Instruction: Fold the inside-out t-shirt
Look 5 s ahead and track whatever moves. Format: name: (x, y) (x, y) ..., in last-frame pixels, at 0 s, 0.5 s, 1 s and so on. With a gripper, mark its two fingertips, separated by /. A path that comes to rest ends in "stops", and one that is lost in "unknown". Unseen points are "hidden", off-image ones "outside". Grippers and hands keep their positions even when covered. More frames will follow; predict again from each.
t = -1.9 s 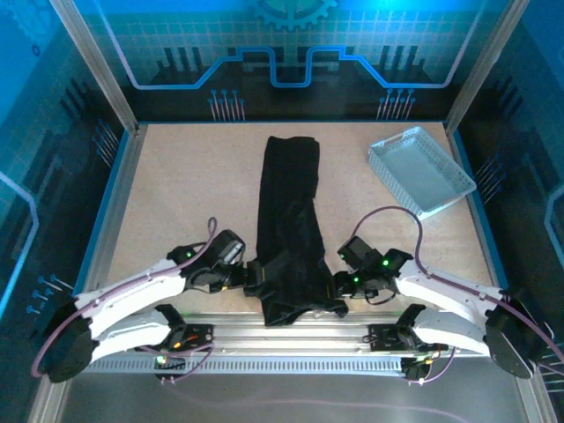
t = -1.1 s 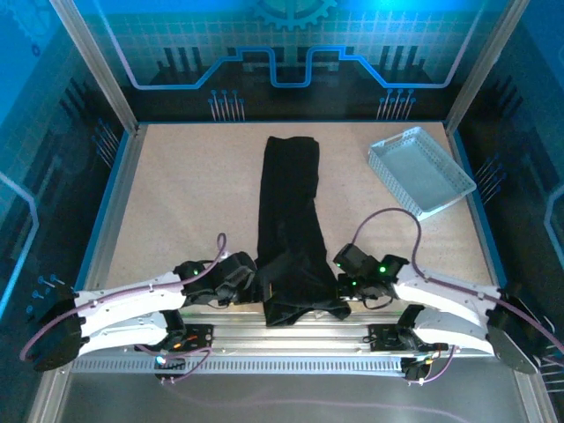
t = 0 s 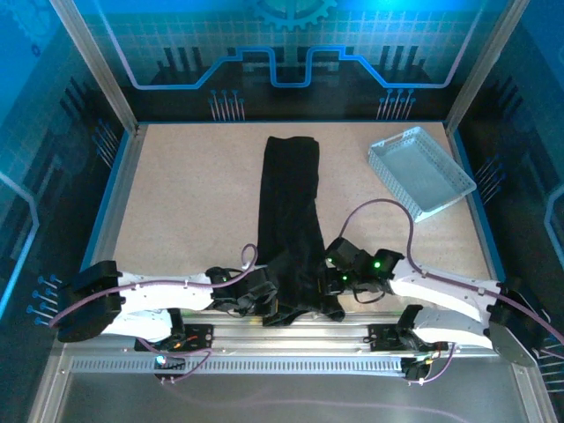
black t-shirt: (293, 234) (294, 235) (294, 236) (294, 237) (294, 224) (293, 212) (293, 198) (295, 177) (293, 162) stops
robot's left gripper: (261, 308)/(272, 308) (266, 310)/(270, 310) (263, 308)/(264, 308) (259, 309)/(260, 309) (260, 308)/(260, 308) (261, 298)/(262, 298) (269, 221)/(269, 221) (270, 159)/(270, 158) (267, 134)/(267, 133) (256, 150)/(267, 140) (262, 157)/(281, 148)
robot's right gripper: (325, 285)/(340, 284) (328, 283)/(330, 283) (336, 280)/(337, 280) (336, 281)/(342, 281) (335, 299)/(349, 299) (336, 294)/(336, 294) (330, 214)/(331, 214) (317, 152)/(318, 152) (308, 125)/(309, 125) (300, 141)/(317, 144) (308, 147)/(329, 145)

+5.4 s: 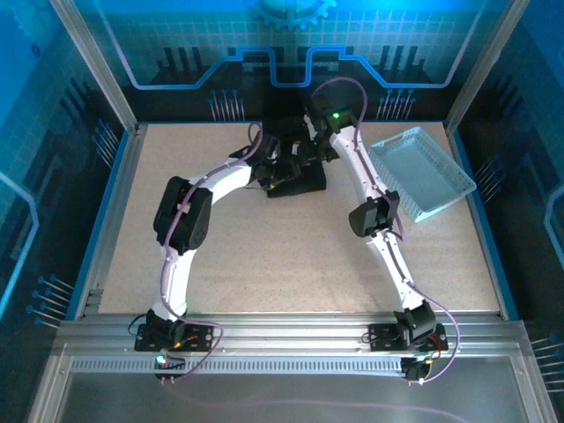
black t-shirt: (293, 159) (292, 161) (289, 165) (288, 183) (291, 208) (293, 234) (292, 235) (292, 235) (291, 231) (289, 225) (288, 221)
robot's left gripper: (277, 182)/(295, 174) (276, 190)/(290, 184) (273, 198)/(287, 192) (275, 222)/(290, 217) (275, 240)/(291, 236) (264, 260)/(283, 257) (256, 224)/(275, 219) (249, 225)/(267, 221) (251, 225)/(265, 222) (258, 190)/(258, 190) (243, 194)/(255, 187)
robot's right gripper: (305, 163)/(324, 159) (302, 175)/(318, 172) (315, 173)/(336, 172) (301, 190)/(314, 189) (308, 230)/(319, 231) (320, 245)/(334, 244) (317, 211)/(333, 209) (313, 208)/(326, 206) (316, 204)/(322, 204) (321, 185)/(322, 185) (320, 179)/(330, 178)

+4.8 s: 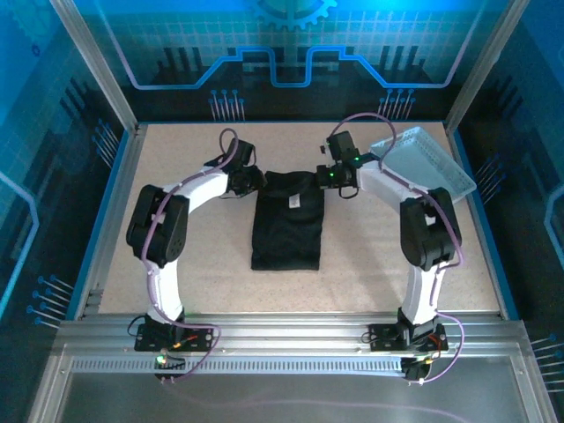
black t-shirt: (288, 221) (288, 221) (288, 221) (288, 221) (288, 221) (288, 221) (288, 221) (288, 221) (289, 206) stops
robot's left gripper: (255, 186)/(261, 183) (243, 188)/(259, 181) (257, 201)/(273, 199) (266, 179)/(271, 178) (260, 183)/(271, 183) (255, 190)/(272, 189) (259, 192)/(269, 191) (267, 183)/(268, 183) (263, 156)/(264, 156) (254, 163)/(270, 159) (239, 171)/(260, 164)
robot's right gripper: (322, 180)/(323, 180) (322, 177)/(334, 176) (319, 176)/(332, 175) (315, 174)/(327, 172) (313, 177)/(323, 175) (315, 179)/(322, 179) (316, 179)/(321, 179) (320, 178)/(321, 178) (324, 161)/(325, 161) (325, 171)/(336, 171) (319, 171)/(339, 172)

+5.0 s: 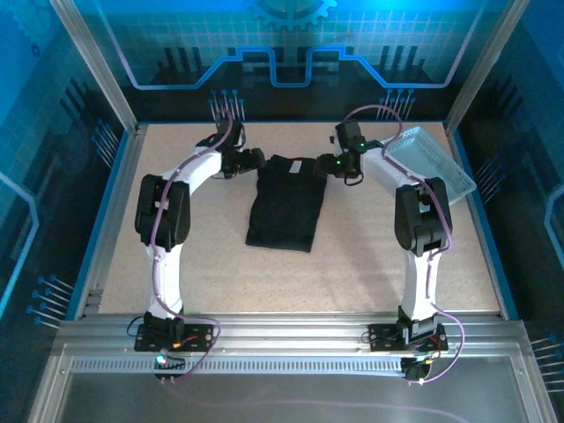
black t-shirt: (286, 204) (286, 204) (285, 203) (285, 202) (289, 200) (295, 174) (301, 144) (293, 190) (296, 205) (302, 212) (308, 219)
robot's left gripper: (238, 171)/(260, 163) (258, 179)/(275, 174) (266, 174)/(277, 170) (279, 174)/(280, 174) (273, 170)/(275, 169) (273, 150)/(274, 149) (271, 117)/(272, 116) (270, 186)/(271, 185) (271, 201)/(273, 201) (272, 170)/(274, 170) (281, 196)/(283, 196)
robot's right gripper: (320, 171)/(339, 172) (312, 184)/(329, 188) (309, 178)/(321, 181) (305, 179)/(308, 179) (311, 168)/(313, 168) (315, 149)/(316, 149) (313, 110)/(315, 110) (315, 186)/(317, 186) (320, 197)/(322, 197) (327, 169)/(329, 169) (331, 192)/(333, 192)

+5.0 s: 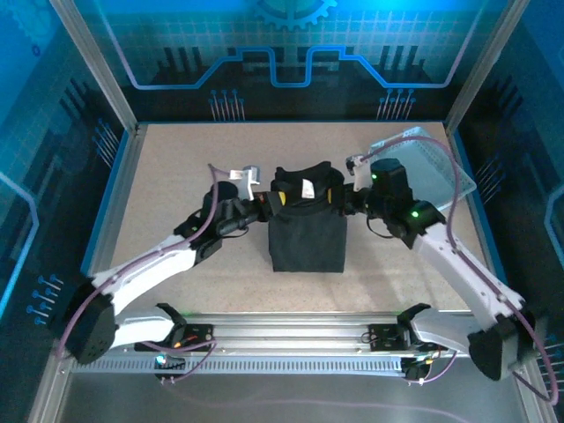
black t-shirt: (308, 219) (308, 220) (306, 211) (306, 211) (305, 205) (303, 204) (303, 204) (300, 210) stops
robot's left gripper: (282, 196)/(283, 196) (283, 187)/(285, 187) (258, 183)/(277, 175) (281, 171)/(295, 166) (278, 170)/(292, 163) (264, 161)/(287, 155) (269, 166)/(290, 164) (278, 165)/(294, 165) (268, 173)/(286, 172) (267, 173)/(281, 173) (277, 173)/(279, 173)
robot's right gripper: (331, 192)/(333, 192) (324, 186)/(326, 186) (328, 171)/(346, 171) (317, 171)/(328, 171) (325, 170)/(333, 171) (321, 152)/(336, 152) (318, 163)/(333, 163) (310, 167)/(318, 166) (312, 168)/(318, 167) (312, 168)/(318, 167) (312, 172)/(312, 172)

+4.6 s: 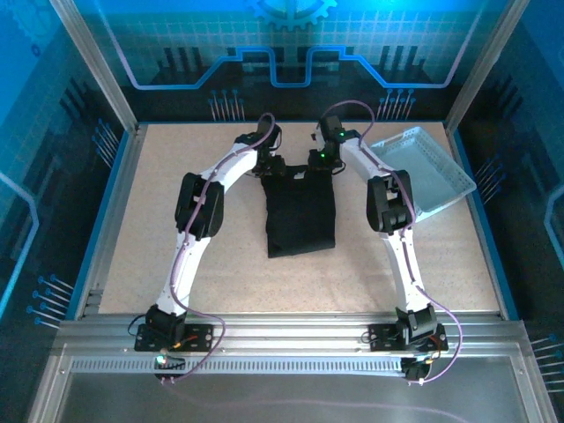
black t-shirt: (300, 211) (299, 210) (298, 210) (298, 210) (305, 175) (303, 180) (295, 211) (297, 196) (303, 169) (296, 215) (293, 229)
robot's left gripper: (267, 174)/(279, 173) (281, 173)/(281, 173) (273, 169)/(273, 169) (275, 163)/(275, 163) (276, 136)/(276, 136) (271, 120)/(272, 119) (280, 196)/(280, 196) (278, 186)/(278, 186) (281, 130)/(282, 130) (281, 233)/(281, 234) (273, 229)/(274, 229)
robot's right gripper: (312, 168)/(317, 168) (312, 173)/(313, 173) (317, 166)/(317, 166) (318, 162)/(319, 162) (321, 130)/(321, 130) (322, 118)/(323, 118) (328, 186)/(329, 186) (326, 169)/(327, 169) (324, 118)/(325, 118) (319, 220)/(320, 220) (315, 218)/(316, 217)

